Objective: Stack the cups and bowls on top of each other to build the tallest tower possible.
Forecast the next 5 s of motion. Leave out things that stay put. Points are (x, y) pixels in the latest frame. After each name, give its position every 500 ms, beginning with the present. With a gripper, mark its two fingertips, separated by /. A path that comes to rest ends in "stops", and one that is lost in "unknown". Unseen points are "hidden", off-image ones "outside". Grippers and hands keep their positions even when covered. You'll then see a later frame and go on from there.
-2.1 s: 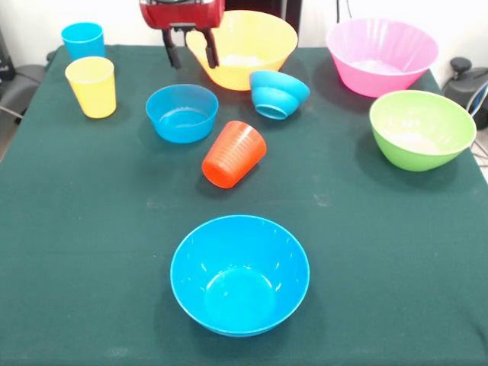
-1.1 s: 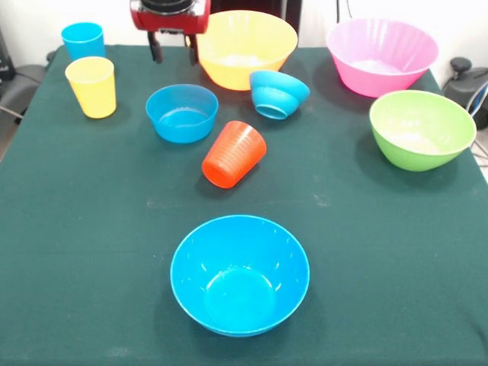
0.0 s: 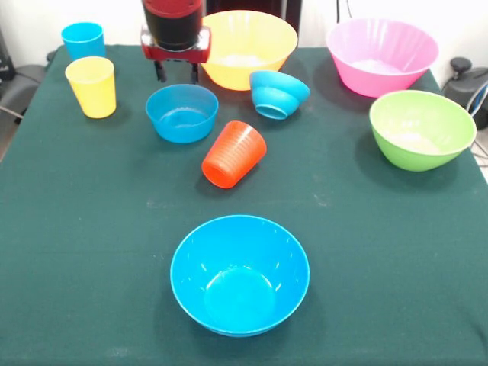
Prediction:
small translucent blue bowl: (182, 114) (184, 107) (194, 98) (191, 92) (205, 105) (216, 114) stops
orange ribbed cup: (234, 154) (234, 154) (234, 154) (234, 154) (239, 160) (249, 179) (254, 195) (255, 200) (255, 195) (252, 186) (246, 171)
gripper: (188, 83)/(164, 81) (204, 86)/(180, 85) (216, 92)/(193, 91) (210, 92)/(188, 91) (200, 91)/(177, 88) (180, 88)/(157, 84) (172, 86)/(149, 81) (175, 87)/(152, 82) (183, 93)/(160, 89) (195, 95)/(173, 91) (204, 97)/(182, 94)

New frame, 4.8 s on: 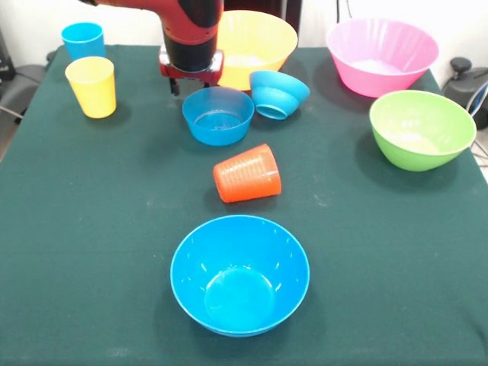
orange ribbed cup: (248, 175) (242, 162) (236, 154) (239, 158) (243, 165) stops
gripper: (204, 98)/(182, 95) (197, 98)/(175, 95) (189, 98)/(167, 95) (183, 97)/(161, 93) (180, 96)/(157, 92) (175, 97)/(152, 93) (178, 96)/(154, 91) (176, 86)/(151, 81) (181, 83)/(156, 78) (193, 90)/(168, 85) (193, 100)/(169, 96)

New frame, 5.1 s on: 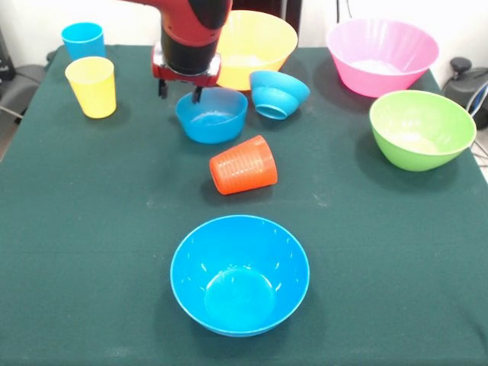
small translucent blue bowl: (212, 115) (202, 104) (202, 101) (199, 95) (199, 95) (198, 95) (189, 97) (174, 98) (160, 101) (157, 106) (160, 106)
gripper: (194, 103)/(170, 99) (193, 110)/(170, 106) (189, 111)/(166, 107) (177, 111)/(170, 110) (177, 111)/(170, 110) (177, 111)/(170, 109) (168, 106)/(162, 105) (143, 92)/(143, 92) (132, 80)/(132, 80) (131, 85)/(131, 85) (133, 87)/(133, 87)

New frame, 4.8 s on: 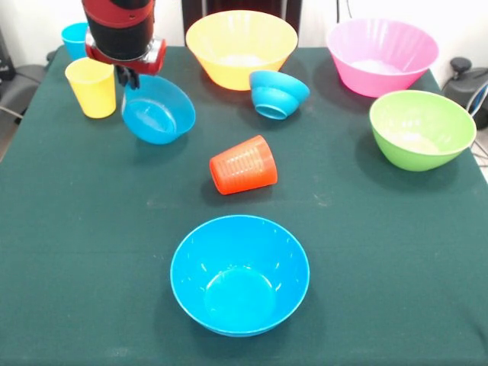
small translucent blue bowl: (159, 109) (162, 101) (172, 91) (173, 97) (169, 102) (160, 122) (164, 122) (181, 110) (199, 99) (203, 97) (206, 99)
gripper: (133, 87)/(133, 87) (134, 80)/(134, 80) (144, 67)/(144, 67) (144, 72)/(144, 72) (140, 78)/(140, 78) (131, 97)/(131, 97) (135, 98)/(135, 98) (150, 88)/(150, 88) (171, 74)/(171, 74) (174, 69)/(174, 69) (177, 76)/(177, 76)

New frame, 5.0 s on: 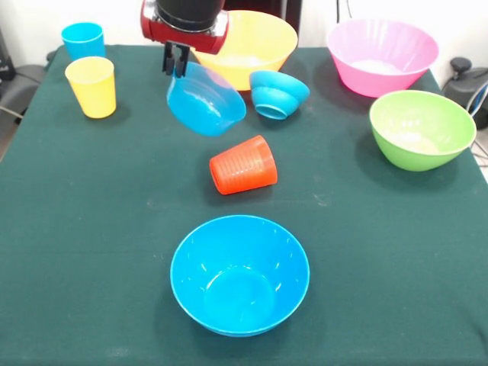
small translucent blue bowl: (206, 99) (208, 107) (211, 114) (221, 121) (244, 141) (248, 151) (250, 154) (251, 156) (246, 159) (253, 167) (261, 170)
orange ribbed cup: (244, 166) (244, 166) (244, 166) (245, 168) (243, 193) (240, 210) (239, 212) (239, 210) (239, 216) (242, 218) (244, 217)
gripper: (177, 76)/(177, 76) (180, 84)/(180, 84) (183, 92)/(183, 92) (194, 102)/(194, 102) (209, 134)/(209, 134) (212, 154)/(212, 154) (214, 157)/(214, 157) (215, 165)/(215, 165) (212, 181)/(212, 181) (216, 181)/(216, 181) (225, 174)/(225, 174)

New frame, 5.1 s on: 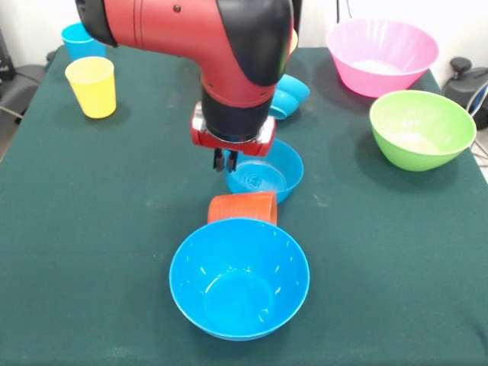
small translucent blue bowl: (263, 171) (269, 162) (271, 153) (269, 145) (268, 139) (268, 134) (283, 121) (297, 96) (308, 80) (306, 88) (305, 91)
gripper: (227, 171)/(227, 171) (234, 151)/(234, 151) (237, 133)/(237, 133) (235, 126)/(235, 126) (232, 119)/(232, 119) (231, 113)/(231, 113) (245, 99)/(245, 99) (259, 73)/(259, 73) (271, 60)/(271, 60) (271, 67)/(271, 67) (266, 77)/(266, 77)

